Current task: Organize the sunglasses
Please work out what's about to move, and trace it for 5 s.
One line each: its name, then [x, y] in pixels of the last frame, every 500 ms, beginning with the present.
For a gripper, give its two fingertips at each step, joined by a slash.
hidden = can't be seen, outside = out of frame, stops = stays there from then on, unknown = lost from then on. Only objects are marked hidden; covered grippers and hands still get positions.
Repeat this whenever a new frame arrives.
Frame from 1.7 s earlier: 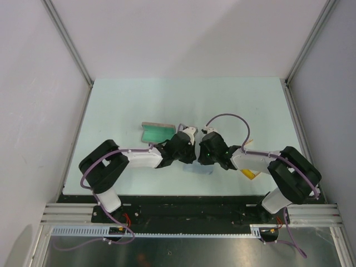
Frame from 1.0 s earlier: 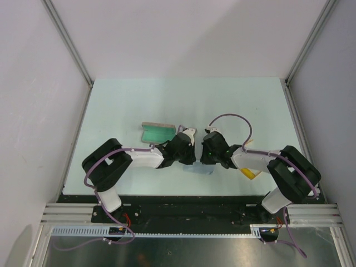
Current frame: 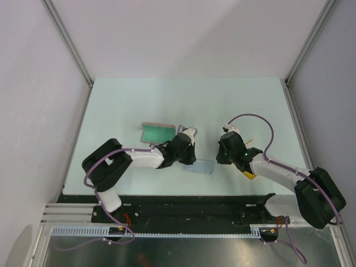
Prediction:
green-lined glasses case: [158, 133] [158, 133] [158, 133] [158, 133] [159, 134] [163, 138] [169, 144] stops
robot's left gripper: [194, 159]/[195, 159] [183, 146]/[194, 148] [147, 141]/[158, 138] [149, 144]/[158, 140] [152, 143]/[157, 141] [158, 146]/[160, 144] [163, 154]/[165, 152] [155, 148]/[164, 143] [146, 141]/[156, 136] [148, 142]/[159, 137] [150, 145]/[161, 141]
robot's right gripper: [217, 158]/[217, 158] [208, 162]/[208, 162] [204, 163]/[204, 163] [204, 163]/[205, 163] [204, 163]/[205, 163] [206, 163]/[207, 162] [206, 163]/[207, 163] [189, 158]/[190, 158] [181, 148]/[182, 147] [179, 146]/[183, 145] [187, 153]/[187, 153]

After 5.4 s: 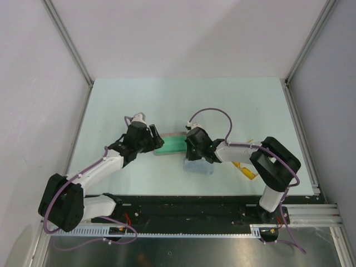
robot's left gripper: [152, 145]/[163, 141] [155, 145]/[166, 142] [168, 154]/[180, 153] [176, 161]/[188, 160] [181, 162]/[188, 161] [184, 162]/[189, 161] [185, 161]/[189, 161] stops
robot's right gripper: [187, 156]/[187, 156] [187, 154]/[187, 154] [188, 146]/[196, 145] [211, 166]/[220, 167] [209, 167]/[215, 168] [208, 166]/[212, 167] [208, 166]/[211, 167] [208, 166]/[211, 167] [207, 166]/[209, 167] stops

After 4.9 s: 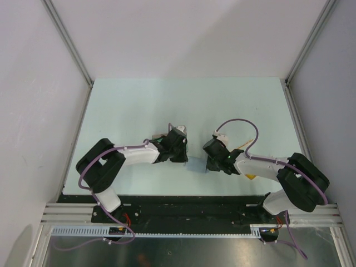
light blue cleaning cloth: [197, 165] [197, 164] [193, 162] [184, 154] [177, 148] [174, 146] stops
robot's left gripper: [186, 160]/[187, 160] [188, 160]/[188, 160] [185, 155]/[185, 155] [175, 148]/[175, 148] [165, 145]/[165, 145] [162, 143]/[162, 143] [159, 145]/[159, 145] stops
robot's right gripper: [208, 166]/[208, 166] [208, 166]/[208, 166] [206, 164]/[206, 164] [196, 151]/[196, 151] [187, 144]/[187, 144] [185, 142]/[185, 142] [182, 143]/[182, 143] [182, 141]/[182, 141] [182, 142]/[182, 142] stops

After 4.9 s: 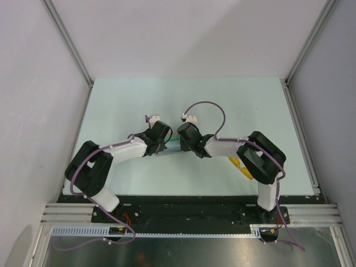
robot's left gripper: [159, 146]/[159, 146] [157, 146]/[160, 146] [156, 144]/[161, 143] [163, 146]/[163, 146] [162, 148]/[162, 148] [161, 147]/[162, 147] [162, 144]/[162, 144] [161, 147]/[161, 146] [161, 146]/[161, 145] [161, 146]/[162, 145] [160, 141]/[164, 139]
robot's right gripper: [183, 144]/[183, 144] [183, 145]/[184, 145] [182, 142]/[187, 141] [182, 143]/[182, 143] [182, 146]/[183, 146] [182, 145]/[183, 145] [177, 143]/[177, 143] [177, 142]/[177, 142] [181, 142]/[181, 142] [182, 142]/[182, 142] [191, 142]/[194, 141]

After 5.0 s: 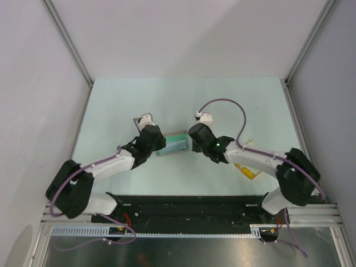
yellow sunglasses: [248, 162] [248, 162] [248, 162] [247, 158] [245, 148] [243, 138] [220, 126] [198, 134] [184, 147] [181, 154] [182, 150]
robot's left gripper: [159, 140]/[164, 139] [154, 137]/[171, 135] [158, 137]/[175, 136] [159, 135]/[176, 134] [159, 134]/[175, 133] [160, 128]/[177, 127] [162, 117]/[178, 117] [160, 116]/[171, 116] [170, 125]/[174, 127] [172, 133]/[173, 134] [173, 132]/[177, 136]
robot's right gripper: [194, 143]/[198, 143] [244, 143]/[262, 153] [261, 162]/[270, 174] [256, 166]/[264, 177] [258, 170]/[260, 173] [251, 156]/[251, 156] [222, 133]/[222, 133] [203, 139]/[203, 139] [196, 144]/[196, 144] [193, 144]/[193, 144] [191, 134]/[191, 134]

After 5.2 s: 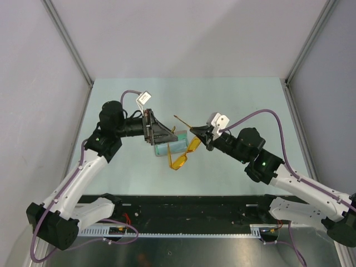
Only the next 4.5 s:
yellow sunglasses: [182, 147] [178, 144] [177, 146] [186, 140] [193, 139] [194, 145] [192, 144] [189, 141] [190, 141] [192, 139]
robot's left gripper: [174, 133]/[178, 138] [181, 136]/[185, 142] [186, 142]/[187, 149] [186, 136]/[188, 146] [171, 115]/[177, 122] [187, 134]/[188, 135] [187, 135]/[186, 139] [191, 139]/[190, 141] stops
robot's right gripper: [190, 128]/[190, 128] [184, 122]/[184, 122] [181, 122]/[181, 122] [185, 118]/[185, 118] [196, 114]/[196, 114] [195, 117]/[195, 117] [194, 116]/[194, 116] [189, 113]/[189, 113] [188, 113]/[188, 113] [185, 118]/[195, 98]

